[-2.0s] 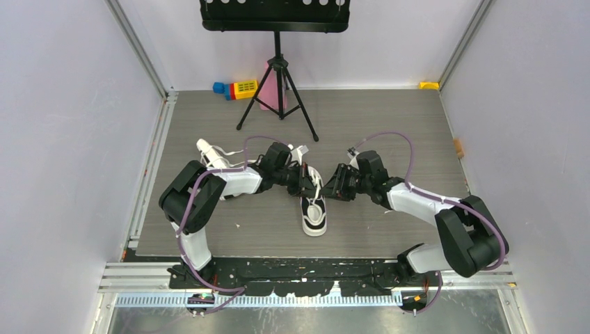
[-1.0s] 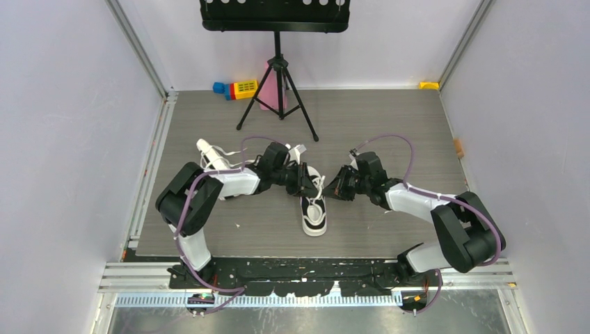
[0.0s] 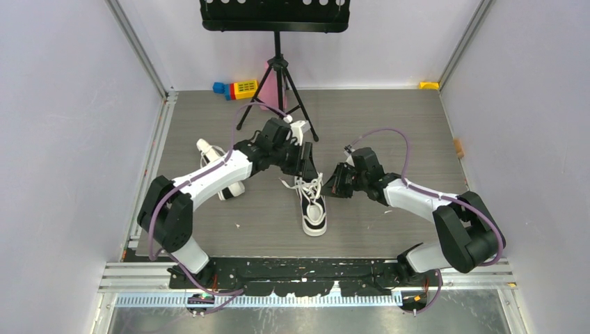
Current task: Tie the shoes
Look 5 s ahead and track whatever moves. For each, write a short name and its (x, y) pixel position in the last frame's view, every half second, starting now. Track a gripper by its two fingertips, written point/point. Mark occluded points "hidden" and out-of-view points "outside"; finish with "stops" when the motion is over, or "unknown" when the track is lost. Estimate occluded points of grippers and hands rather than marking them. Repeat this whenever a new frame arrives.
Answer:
robot's left gripper: (307, 174)/(318, 176) (317, 175)/(323, 177) (309, 191)/(309, 191) (295, 198)/(295, 198) (284, 203)/(284, 204) (286, 205)/(287, 205) (295, 192)/(295, 192) (297, 188)/(297, 188) (297, 189)/(297, 189) (293, 197)/(293, 197) (291, 202)/(291, 202)
robot's right gripper: (320, 192)/(320, 192) (319, 192)/(319, 192) (323, 189)/(323, 189) (329, 194)/(329, 194) (337, 203)/(337, 203) (340, 201)/(342, 201) (327, 187)/(335, 188) (320, 193)/(327, 193) (319, 199)/(326, 199) (325, 199)/(325, 199) (327, 199)/(327, 199)

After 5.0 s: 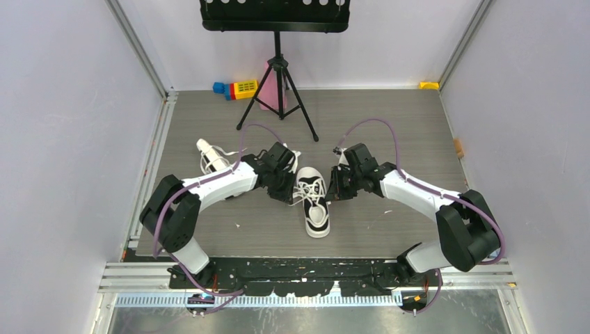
robot's left gripper: (291, 202)/(291, 202) (292, 200)/(292, 200) (292, 210)/(292, 210) (285, 200)/(286, 200) (284, 201)/(285, 201) (284, 201)/(285, 201) (275, 184)/(296, 190) (242, 177)/(266, 178) (215, 163)/(237, 164) (206, 163)/(232, 164) (205, 154)/(231, 155)
robot's right gripper: (326, 199)/(328, 199) (330, 197)/(330, 197) (340, 204)/(340, 204) (345, 198)/(345, 198) (347, 196)/(347, 196) (347, 194)/(347, 194) (321, 183)/(343, 184) (349, 157)/(373, 163) (373, 160)/(396, 165) (394, 162)/(418, 170) (394, 160)/(417, 168)

